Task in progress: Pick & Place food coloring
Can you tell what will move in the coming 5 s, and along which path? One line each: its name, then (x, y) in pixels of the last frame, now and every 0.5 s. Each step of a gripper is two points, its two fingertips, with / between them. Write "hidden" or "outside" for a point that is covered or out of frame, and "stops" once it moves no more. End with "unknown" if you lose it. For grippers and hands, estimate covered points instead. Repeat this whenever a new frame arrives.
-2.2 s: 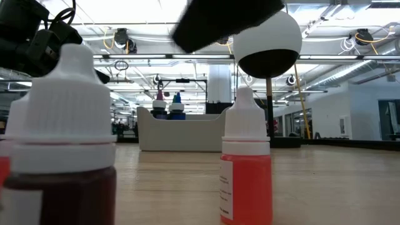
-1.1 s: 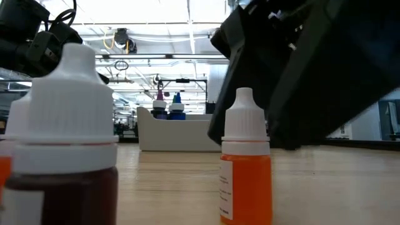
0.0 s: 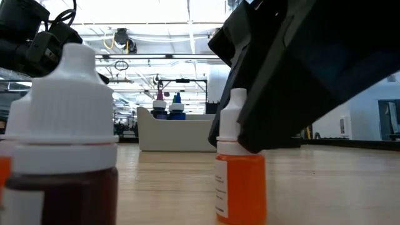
orange food coloring bottle: (241, 157) (188, 19) (189, 7) (220, 30) (249, 65) (250, 75) (242, 68) (226, 58) (216, 48) (201, 91) (201, 106)
robot's left gripper: (110, 81)/(110, 81) (109, 82)/(109, 82) (109, 83)/(109, 82) (109, 84)/(109, 84) (110, 82)/(109, 82) (113, 78)/(113, 78) (116, 70)/(116, 70) (116, 68)/(116, 68) (116, 69)/(116, 69) (117, 64)/(117, 64) (117, 68)/(117, 67)
robot's right gripper: (226, 133)/(214, 133) (182, 7)/(176, 18) outside (226, 33)/(223, 37) (248, 65)/(246, 66) (247, 71)/(246, 72) (243, 55)/(242, 56) (223, 54)/(223, 55) (214, 45)/(215, 46) (198, 88)/(198, 88) (198, 104)/(199, 104)

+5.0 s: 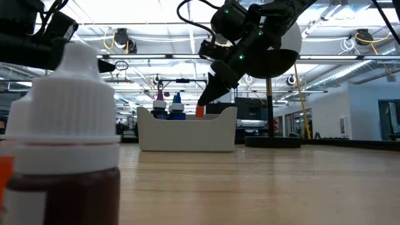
white plastic bin: (187, 130) (187, 130) (187, 130) (187, 130) (192, 130) (196, 130) stops
robot's right gripper: (198, 104)/(199, 104) (209, 117)/(210, 117) (210, 119)/(211, 118) (207, 125)/(208, 125) (208, 126)/(209, 126) (210, 128)/(212, 127) (209, 127)/(212, 127) (207, 101)/(209, 101) (236, 4)/(235, 5) (277, 30)/(277, 30) (295, 34)/(295, 34)

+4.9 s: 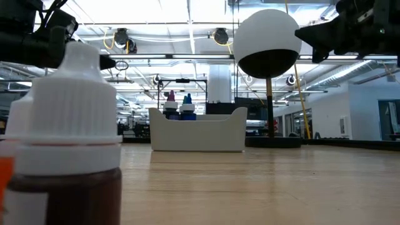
robot's left gripper: (117, 63)/(117, 63) (117, 63)/(117, 63) (115, 61)/(115, 60) (116, 55)/(115, 55) (126, 25)/(125, 25) outside outside outside (187, 14)/outside (170, 74)/outside (126, 135)/outside
robot's right gripper: (295, 31)/(295, 31) (297, 40)/(297, 40) (297, 40)/(297, 40) (298, 38)/(298, 38) (298, 39)/(298, 39) (301, 36)/(301, 36) (301, 38)/(301, 38) (301, 43)/(301, 43) stops

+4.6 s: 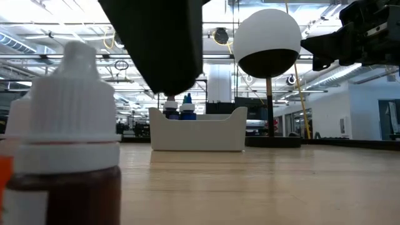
dark brown food coloring bottle: (66, 166) (68, 166) (68, 166) (68, 166) (59, 167) (67, 166) (133, 102) (220, 5) hidden (141, 38) (156, 71)
robot's left gripper: (168, 71)/outside (117, 159)/outside (120, 164)/outside (150, 127)/outside (87, 129)/outside (58, 123)/outside (102, 115)/(19, 104) outside outside (139, 47)/(136, 44) (161, 65)/(158, 65)

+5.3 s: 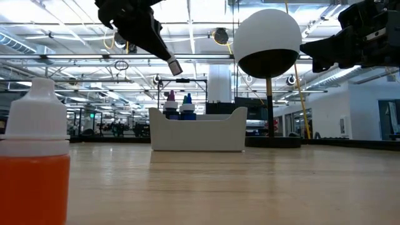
dark brown food coloring bottle: (173, 62) (179, 61) (204, 73) (224, 87) (223, 104) (222, 114) hidden hidden hidden hidden hidden
robot's left gripper: (172, 60)/(171, 60) (178, 59)/(178, 58) (201, 57)/(203, 55) (224, 89)/(225, 89) (222, 106)/(223, 106) (222, 114)/(223, 114) (222, 122)/(223, 123) (221, 129)/(222, 130) (222, 124)/(224, 126) (193, 31)/(192, 28) (126, 35)/(126, 35)
robot's right gripper: (300, 49)/(300, 49) (301, 29)/(301, 29) (301, 30)/(301, 30) (300, 35)/(300, 35) (300, 42)/(300, 42) (300, 41)/(300, 41) (300, 41)/(300, 41) (300, 41)/(300, 41) (300, 41)/(300, 41) (300, 43)/(300, 43) (300, 47)/(300, 47)

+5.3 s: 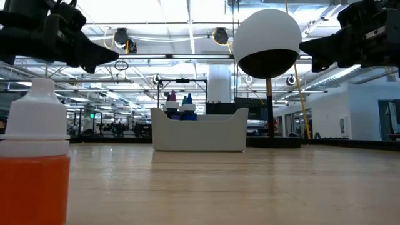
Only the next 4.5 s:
robot's left gripper: (120, 56)/(120, 56) (117, 76)/(117, 76) (117, 76)/(117, 76) (118, 74)/(117, 74) (118, 75)/(117, 74) (119, 69)/(118, 68) (119, 66)/(119, 64) stops
robot's right gripper: (300, 47)/(300, 47) (293, 54)/(293, 54) (290, 63)/(290, 63) (279, 32)/(279, 32) outside outside outside outside/(46, 43) (0, 27)/(41, 78) (32, 95)/(57, 117)

